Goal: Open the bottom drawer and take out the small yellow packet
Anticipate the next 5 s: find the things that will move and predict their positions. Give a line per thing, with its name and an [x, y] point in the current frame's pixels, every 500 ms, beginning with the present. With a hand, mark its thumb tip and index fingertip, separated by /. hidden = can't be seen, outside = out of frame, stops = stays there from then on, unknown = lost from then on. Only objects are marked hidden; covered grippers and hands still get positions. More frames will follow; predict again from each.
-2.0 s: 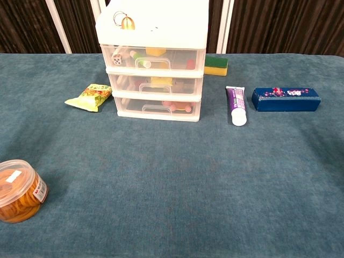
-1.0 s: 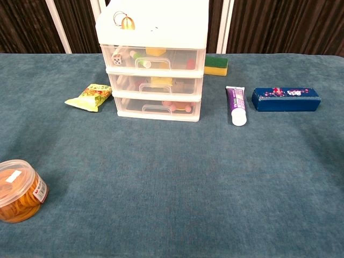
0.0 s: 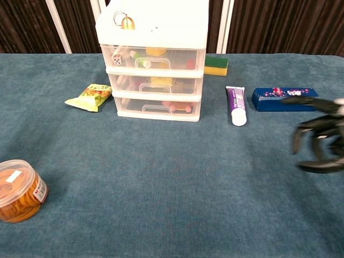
small yellow packet: [161, 82] [161, 82] [161, 82] [161, 82] [161, 82] [161, 82] [160, 82] [159, 82] [155, 83] [152, 87] [148, 90]
clear plastic drawer: [157, 77] [157, 77] [157, 77] [157, 77] [157, 77] [157, 77] [157, 77] [155, 77] [152, 78] [149, 81] [146, 84]
white three-drawer cabinet: [155, 57] [155, 57] [155, 57] [155, 57] [155, 57] [155, 57] [155, 57] [153, 57] [151, 58] [149, 59] [148, 61]
black five-fingered robot hand: [298, 165]/[283, 101] [213, 159]/[209, 113] [164, 137]/[168, 103] [149, 123]/[157, 92] [141, 119]/[151, 90] [136, 116]/[145, 89] [132, 118]/[142, 90] [128, 119]/[140, 90] [124, 121]/[134, 91] [122, 126]/[131, 96] [117, 131]/[126, 99]

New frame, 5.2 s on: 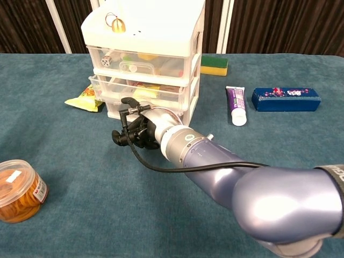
small yellow packet: [147, 91] [146, 94] [146, 94] [146, 94] [146, 94] [145, 95] [144, 97] [143, 101] [141, 105] [140, 109] [138, 110]
clear plastic drawer: [145, 85] [144, 88] [144, 88] [144, 88] [144, 88] [144, 88] [143, 91] [141, 95] [139, 100] [137, 103] [136, 104]
black five-fingered robot hand: [115, 133]/[123, 101] [120, 139]/[126, 107] [125, 135]/[127, 100] [129, 124]/[128, 85] [138, 124]/[136, 87] [136, 125]/[135, 89] [132, 128]/[130, 93] [131, 133]/[128, 98] [131, 136]/[125, 105] [132, 140]/[125, 109] [130, 143]/[123, 111]

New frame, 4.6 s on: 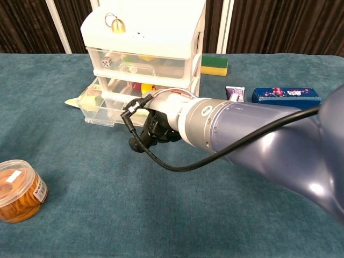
small yellow packet: [140, 109] [138, 110] [137, 112] [136, 114] [135, 114] [134, 113] [136, 114] stops
clear plastic drawer: [137, 103] [135, 105] [134, 107] [133, 109] [132, 109] [131, 107] [133, 109] stops
black five-fingered robot hand: [132, 141]/[125, 110] [130, 143]/[123, 112] [128, 147]/[121, 114] [126, 150]/[120, 116] [125, 150]/[119, 116] [125, 145]/[118, 113] [128, 145]/[121, 114] [130, 146]/[123, 116] [133, 145]/[124, 113] [136, 133]/[128, 101] [134, 111]/[127, 79]

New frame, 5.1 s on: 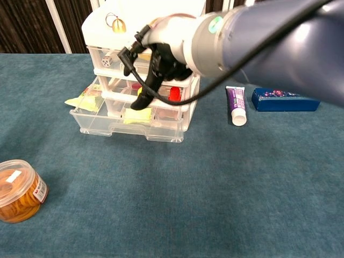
black five-fingered robot hand: [134, 107]/[126, 74] [135, 106]/[124, 79] [133, 112]/[125, 87] [136, 117]/[128, 95] [137, 119]/[128, 101] [134, 118]/[127, 101] [134, 120]/[127, 103] [133, 121]/[127, 106] [135, 119]/[129, 107] stops

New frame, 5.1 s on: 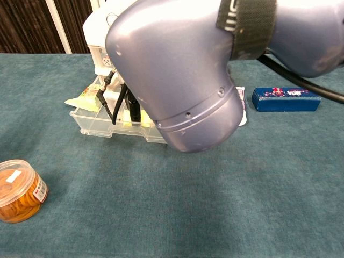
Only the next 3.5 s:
small yellow packet: [137, 118] [133, 112] [148, 94] [188, 65] [246, 92] [242, 125] [234, 144] [232, 147]
black five-fingered robot hand: [136, 122]/[130, 110] [132, 118]/[126, 102] [148, 100]/[142, 82] [190, 72]/[183, 51] [247, 97]/[241, 79] [242, 130]/[237, 114] [249, 143]/[235, 117] [286, 95]/[271, 61]

